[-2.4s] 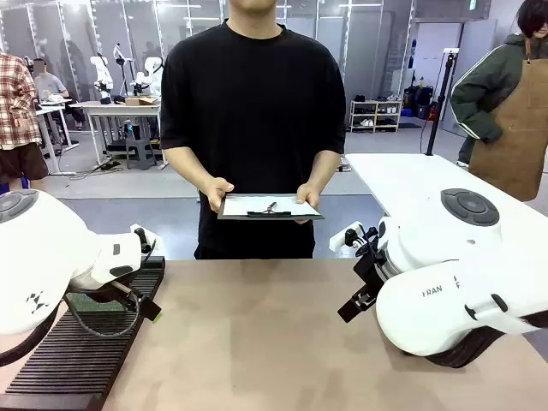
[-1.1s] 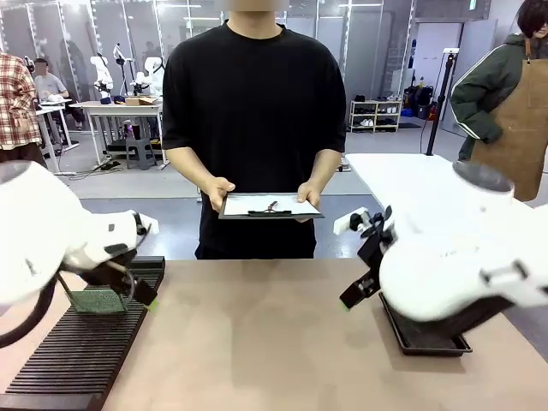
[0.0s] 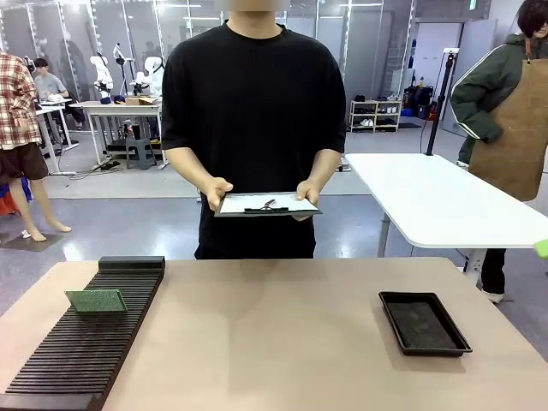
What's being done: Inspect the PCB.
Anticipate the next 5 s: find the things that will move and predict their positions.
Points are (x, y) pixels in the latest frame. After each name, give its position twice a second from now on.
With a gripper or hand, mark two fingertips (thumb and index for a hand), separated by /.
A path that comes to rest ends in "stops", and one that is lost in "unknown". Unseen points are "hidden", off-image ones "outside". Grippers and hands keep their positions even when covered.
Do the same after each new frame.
hand on the left: (231, 187)/(224, 207) (230, 190)/(226, 208) (230, 194)/(235, 209) (233, 196)/(241, 210) (233, 197)/(241, 210) (231, 196)/(240, 210) stops
robot's left gripper: outside outside outside outside outside (10, 269)/outside (20, 273)/(12, 236) (23, 287)/(28, 248) (41, 296)/(55, 260) (67, 308)/(78, 275) (81, 302)/(83, 298)
robot's right gripper: outside/(537, 253) outside stops

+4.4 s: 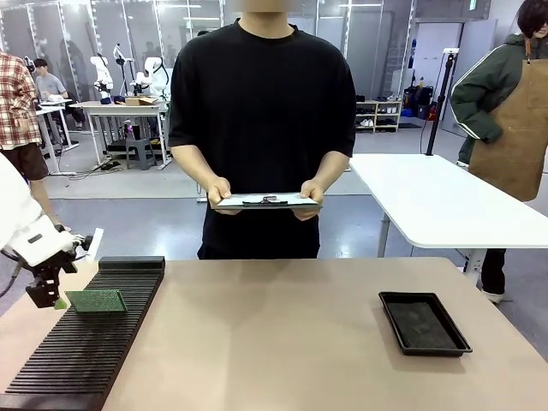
green circuit board: (96, 301) (96, 301) (96, 301) (96, 299) (95, 287) (106, 264) (137, 244) (157, 236) stops
clipboard with white paper: (269, 201) (268, 201) (266, 201) (266, 201) (264, 201) (261, 200) (264, 200) (269, 202) (276, 202) (291, 201) (290, 201)
pink pen: (270, 199) (270, 199) (268, 198) (268, 198) (267, 198) (264, 198) (267, 197) (272, 199) (279, 200) (294, 198) (292, 199)
hand on the left: (228, 196)/(237, 210) (228, 196)/(237, 210) (227, 196)/(236, 210) (227, 195)/(235, 210) (226, 196)/(235, 210) (225, 197)/(233, 210) (228, 194)/(232, 209) (234, 192)/(232, 210) (238, 190)/(236, 209) (253, 189)/(250, 208) (230, 195)/(242, 213)
hand on the right: (303, 196)/(293, 211) (304, 196)/(294, 211) (302, 196)/(293, 210) (301, 195)/(292, 210) (300, 193)/(294, 209) (296, 190)/(295, 209) (295, 191)/(292, 208) (296, 192)/(295, 209) (302, 192)/(301, 209) (316, 192)/(314, 208) (317, 192)/(316, 209)
robot's left gripper: (62, 306)/(74, 273) (80, 306)/(84, 293) (82, 302)/(82, 301) (80, 305)/(81, 305) (80, 296)/(80, 295) (87, 284)/(88, 283) (134, 251)/(134, 252) (159, 252)/(159, 253) stops

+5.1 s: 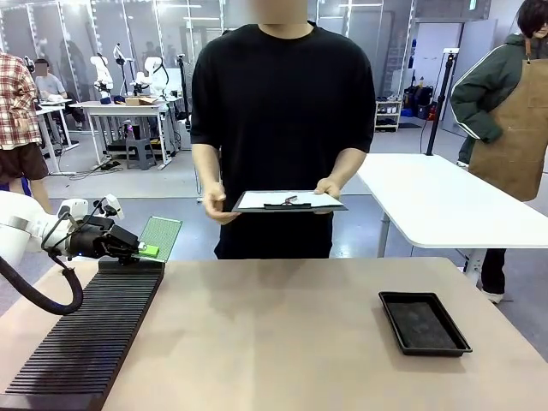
green circuit board: (158, 239) (158, 239) (158, 239) (159, 235) (171, 218) (209, 168) (252, 143) (267, 148) (272, 152) (278, 155) (283, 158)
clipboard with white paper: (289, 201) (297, 207) (291, 204) (273, 202) (261, 205) (263, 202) (261, 193) (264, 196) (268, 197) (271, 198) (275, 199)
pink pen: (291, 199) (304, 207) (298, 202) (277, 198) (264, 203) (265, 198) (266, 190) (268, 193) (270, 195) (273, 196) (278, 196)
hand on the left: (223, 197)/(239, 214) (160, 218)/(170, 223) (160, 222)/(171, 224) (161, 219)/(173, 220) (177, 204)/(185, 209) (212, 157)/(212, 167) (241, 133)/(243, 145) (248, 138)/(255, 150) (253, 144)/(260, 155) (260, 148)/(266, 158) (266, 151)/(271, 161)
hand on the right: (317, 192)/(316, 209) (319, 194)/(324, 210) (311, 192)/(318, 207) (303, 191)/(303, 208) (299, 194)/(300, 210) (301, 190)/(303, 206) (301, 185)/(300, 200) (302, 188)/(302, 203) (304, 189)/(304, 205) stops
robot's left gripper: (159, 253)/(159, 254) (159, 253)/(159, 254) (159, 253)/(160, 254) (158, 250)/(160, 256) (150, 239)/(156, 257) (147, 241)/(153, 259) (143, 244)/(150, 263) (143, 244)/(151, 262) (140, 237)/(147, 257) (85, 186)/(89, 220) outside

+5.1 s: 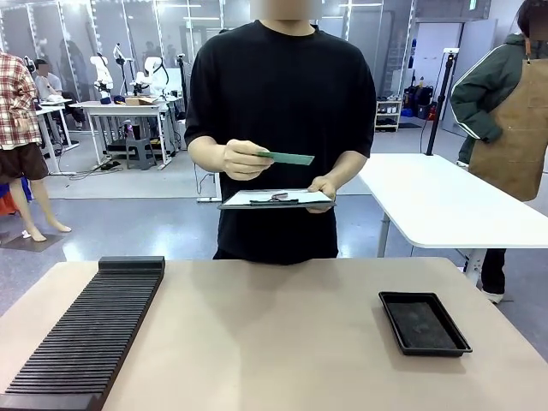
green circuit board: (284, 158) (293, 152) (301, 163) (349, 150) (363, 166) (353, 186) (347, 200) (355, 201) (367, 198) stops
clipboard with white paper: (277, 199) (287, 199) (300, 200) (322, 200) (330, 204) (323, 211) (323, 216) (329, 218) (329, 214) stops
pink pen: (280, 196) (289, 196) (304, 198) (327, 198) (336, 202) (329, 209) (330, 215) (334, 217) (334, 213) stops
hand on the left: (267, 152)/(272, 161) (274, 146)/(278, 156) (280, 148)/(288, 155) (330, 151)/(337, 161) (346, 168)/(350, 178) (339, 184)/(339, 194) (338, 195)/(335, 205) (344, 196)/(340, 207) (353, 193)/(346, 205) stops
hand on the right: (309, 189)/(308, 207) (316, 189)/(314, 207) (326, 190)/(325, 207) (345, 190)/(339, 207) (350, 194)/(344, 211) (342, 197)/(337, 215) (340, 199)/(339, 217) (348, 202)/(346, 218) (351, 197)/(348, 214) stops
robot's right gripper: outside outside outside outside outside outside/(539, 248) (493, 244)/(483, 191) (431, 238)/(424, 184) (381, 246)/(377, 193) (366, 233)/(366, 190) (355, 220)/(357, 194)

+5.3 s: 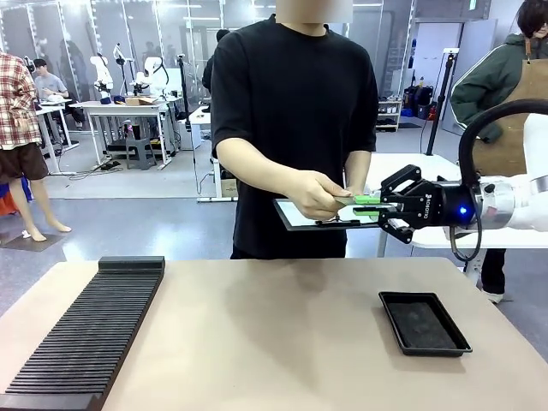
green circuit board: (361, 199) (361, 200) (361, 200) (361, 200) (361, 200) (360, 200) (360, 200) (360, 200) (394, 205) (420, 218) (425, 256)
clipboard with white paper: (330, 214) (330, 213) (330, 211) (330, 212) (323, 214) (312, 217) (308, 219) (301, 212) (283, 203) (279, 196) (272, 197)
pink pen: (335, 213) (335, 212) (336, 210) (335, 211) (329, 214) (319, 217) (313, 218) (305, 212) (277, 196) (287, 176) (288, 167)
hand on the left: (351, 194)/(344, 206) (354, 190)/(342, 205) (356, 191)/(343, 205) (356, 191)/(343, 205) (345, 180)/(346, 212) (325, 167)/(345, 220) (309, 177)/(328, 224) (295, 193)/(289, 203) (274, 190)/(268, 197) (288, 172)/(283, 181) (290, 160)/(287, 172)
hand on the right: (351, 197)/(348, 214) (351, 196)/(348, 214) (351, 196)/(348, 213) (350, 196)/(347, 213) (340, 200)/(344, 209) (327, 204)/(341, 204) (325, 203)/(340, 204) (323, 199)/(340, 202) (315, 191)/(322, 200) (314, 187)/(317, 198) (308, 188)/(309, 202)
robot's right gripper: (354, 211)/(355, 201) (358, 206)/(358, 205) (359, 207)/(359, 206) (359, 207)/(359, 206) (359, 207)/(359, 206) (359, 207)/(359, 206) (359, 207)/(359, 206) (359, 207)/(359, 206) (386, 216)/(386, 214) (420, 231)/(420, 229) (426, 281)/(425, 280)

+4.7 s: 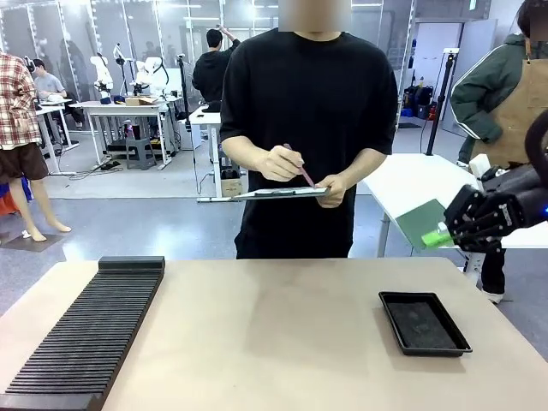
green circuit board: (427, 225) (423, 277) (418, 291) (414, 306) (411, 317) (412, 322) stops
clipboard with white paper: (281, 193) (266, 199) (270, 201) (274, 203) (281, 204) (296, 204) (299, 204) (296, 204) (293, 204) (289, 207) (285, 210)
pink pen: (301, 167) (280, 168) (279, 169) (279, 171) (282, 172) (292, 172) (290, 171) (282, 168) (272, 167) (255, 171) (237, 175)
hand on the left: (302, 161)/(299, 171) (283, 160)/(279, 173) (282, 160)/(278, 174) (281, 161)/(277, 175) (285, 161)/(280, 175) (297, 161)/(290, 175) (295, 160)/(289, 174) (285, 159)/(281, 172) (274, 159)/(271, 171) (256, 165)/(256, 174) (238, 170)/(241, 176)
hand on the right: (316, 186)/(318, 198) (302, 189)/(304, 205) (303, 192)/(311, 206) (304, 194)/(318, 206) (310, 195)/(327, 206) (324, 193)/(340, 205) (327, 193)/(342, 204) (323, 193)/(338, 204) (318, 193)/(333, 202) (311, 193)/(326, 199) (304, 193)/(319, 196)
robot's right gripper: (425, 248)/(425, 247) (422, 297)/(421, 297) (415, 319)/(414, 319) (413, 326)/(408, 323) (425, 330)/(402, 318) (447, 322)/(414, 311) (453, 322)/(418, 311) (452, 322)/(417, 311) (454, 322)/(418, 311) (510, 292)/(476, 269) outside

